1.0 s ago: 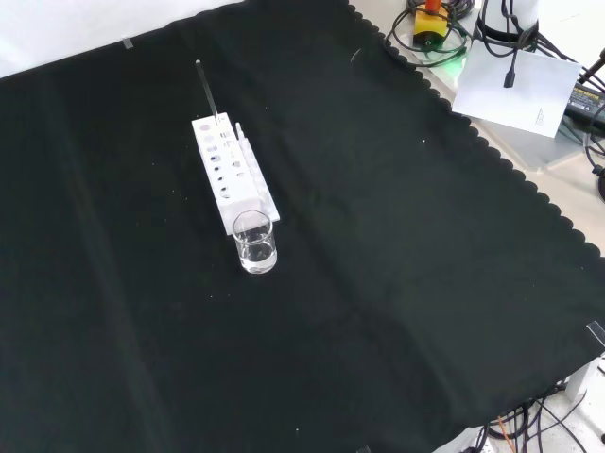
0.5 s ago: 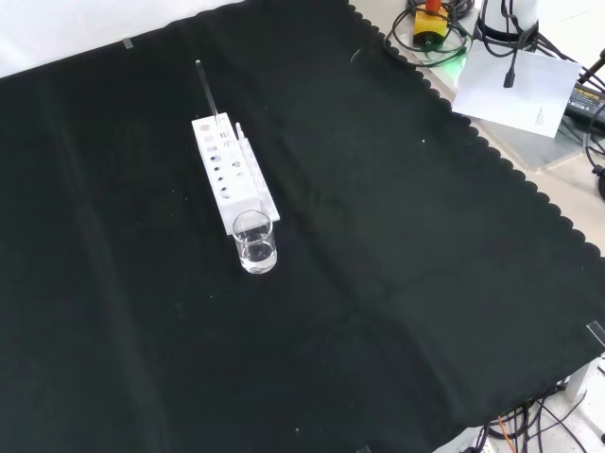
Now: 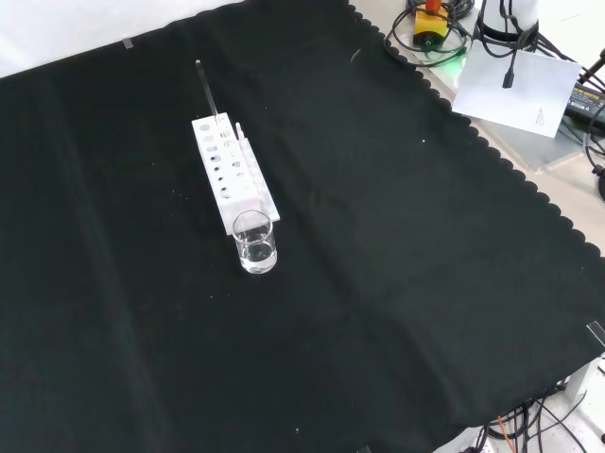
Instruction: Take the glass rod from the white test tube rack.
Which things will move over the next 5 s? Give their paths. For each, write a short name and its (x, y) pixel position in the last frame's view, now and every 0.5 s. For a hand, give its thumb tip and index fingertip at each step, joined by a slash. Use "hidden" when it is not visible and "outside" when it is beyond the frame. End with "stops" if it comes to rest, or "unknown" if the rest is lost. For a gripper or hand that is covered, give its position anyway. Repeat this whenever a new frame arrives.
white five-fingered robot hand: outside outside outside outside outside outside (190, 13)/(116, 0) (193, 26)/(121, 9) (197, 39)/(127, 23) (213, 54)/(145, 45) (218, 64)/(158, 62)

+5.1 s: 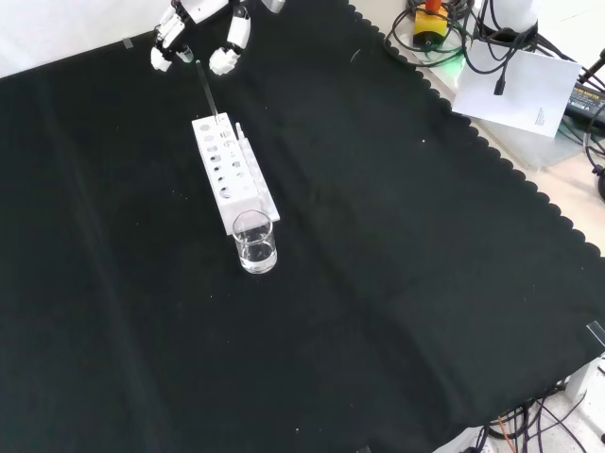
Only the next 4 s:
glass rod: (214, 109) (214, 109) (213, 109) (213, 109) (215, 108) (218, 108) (217, 100) (215, 76) (219, 57)
white five-fingered robot hand: (218, 66)/(161, 65) (213, 75)/(167, 80) (213, 74)/(177, 82) (214, 74)/(187, 83) (215, 74)/(194, 83) (216, 74)/(200, 82) (215, 64)/(201, 71) (217, 32)/(201, 36) (222, 5)/(205, 8)

